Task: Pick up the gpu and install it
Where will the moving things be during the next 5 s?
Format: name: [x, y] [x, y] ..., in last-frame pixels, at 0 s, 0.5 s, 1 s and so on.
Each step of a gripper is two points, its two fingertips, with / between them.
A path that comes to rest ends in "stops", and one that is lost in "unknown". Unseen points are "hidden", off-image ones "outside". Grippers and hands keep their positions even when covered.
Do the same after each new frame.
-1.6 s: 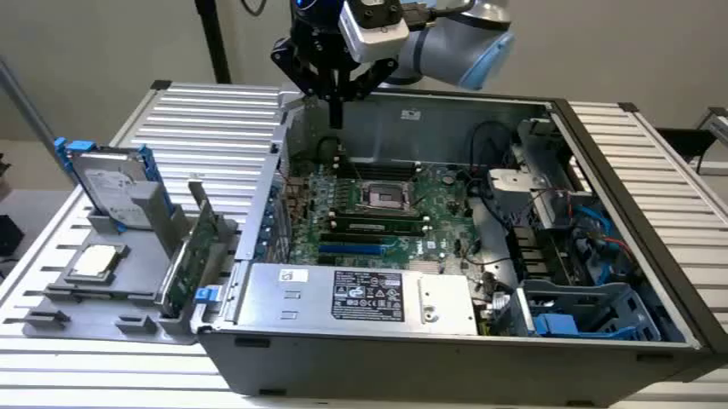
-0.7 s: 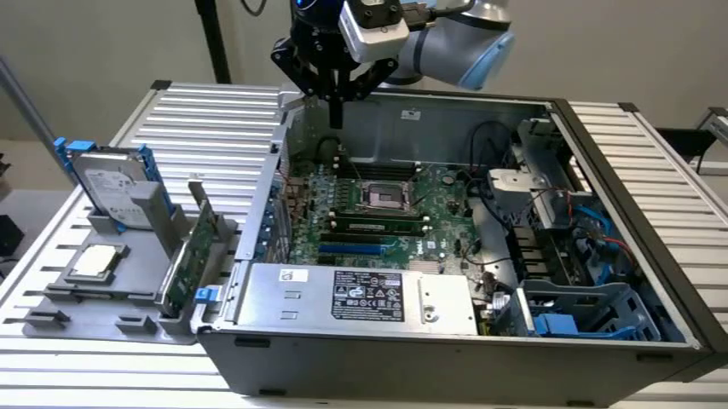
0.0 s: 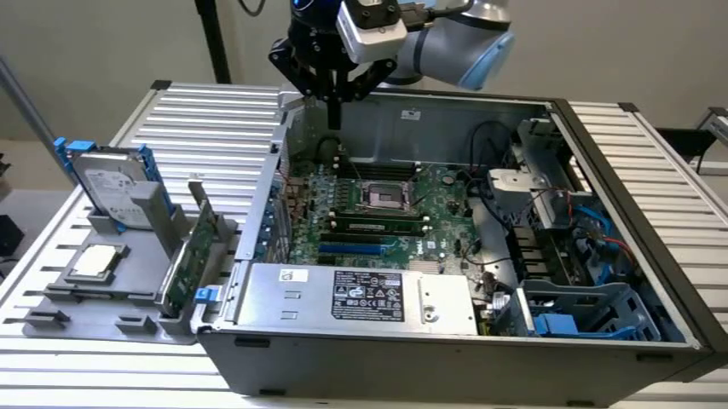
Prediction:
gripper: [335, 126]/[334, 126] [322, 132]/[321, 132] [302, 136]/[302, 136] [282, 140]/[282, 140] [262, 144]/[261, 144] [242, 149]/[241, 149] [222, 154]/[222, 154] [203, 158]/[202, 158] [183, 163]/[183, 163] [170, 171]/[169, 171] [160, 183]/[159, 183]

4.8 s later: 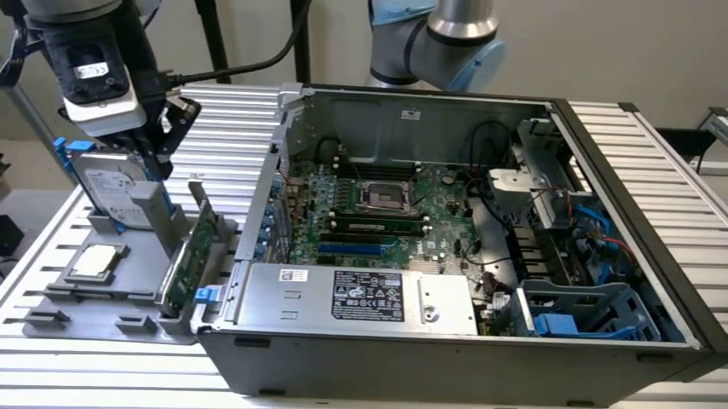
gripper: [164, 178]/[164, 178] [153, 186]/[153, 186] [153, 187]/[153, 187] [153, 187]/[153, 187] [154, 187]/[152, 187] [163, 187]/[143, 186] [170, 188]/[135, 186] [172, 194]/[137, 192] [173, 200]/[139, 199] [175, 206]/[142, 204] [178, 212]/[145, 210]

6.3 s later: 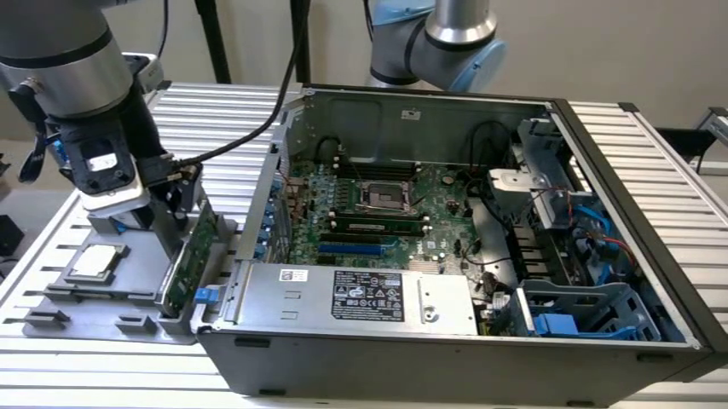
gripper: [182, 228]/[150, 227] [185, 235]/[153, 233] [187, 241]/[157, 239] [190, 247]/[160, 243] [193, 251]/[163, 248] [195, 256]/[165, 253] [196, 259]/[167, 256] [196, 259]/[167, 256] [197, 260]/[168, 257] stops

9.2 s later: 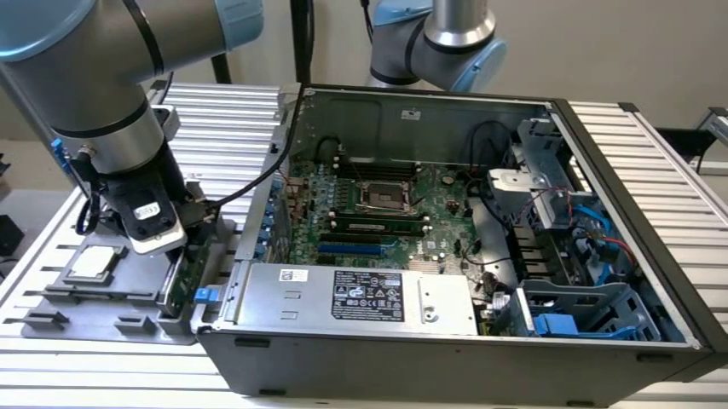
green graphics card: [188, 256] [187, 256] [186, 255] [185, 253] [183, 251] [177, 242] [173, 232] [169, 223] [167, 212] [167, 200] [171, 187]
gripper: [193, 260]/[180, 261] [193, 261]/[180, 261] [193, 261]/[180, 261] [192, 259]/[179, 259] [188, 254]/[175, 254] [184, 245]/[170, 244] [179, 233]/[165, 233] [176, 220]/[161, 220] [174, 207]/[158, 207] [174, 192]/[157, 192] [178, 177]/[161, 176]

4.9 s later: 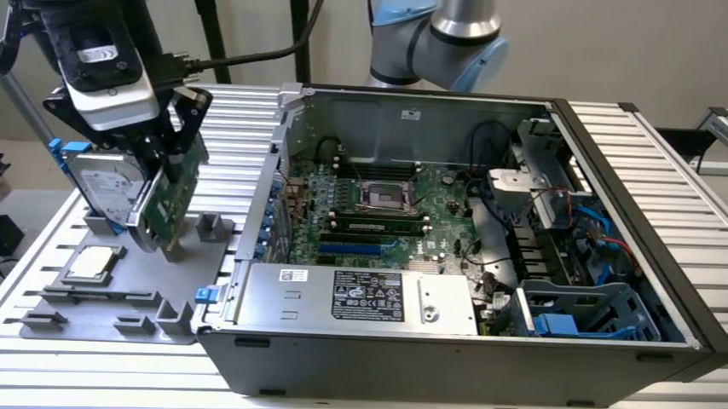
green graphics card: [168, 190] [180, 178] [195, 169] [214, 165] [233, 161] [254, 159] [277, 159] [303, 157] [324, 154] [344, 152] [355, 150]
gripper: [176, 180]/[159, 180] [188, 163]/[171, 163] [204, 147]/[186, 146] [223, 138]/[205, 137] [246, 136]/[227, 135] [270, 136]/[251, 135] [293, 136]/[275, 135] [318, 135]/[300, 134] [338, 134]/[320, 133] [352, 132]/[335, 131] [365, 131]/[348, 130]

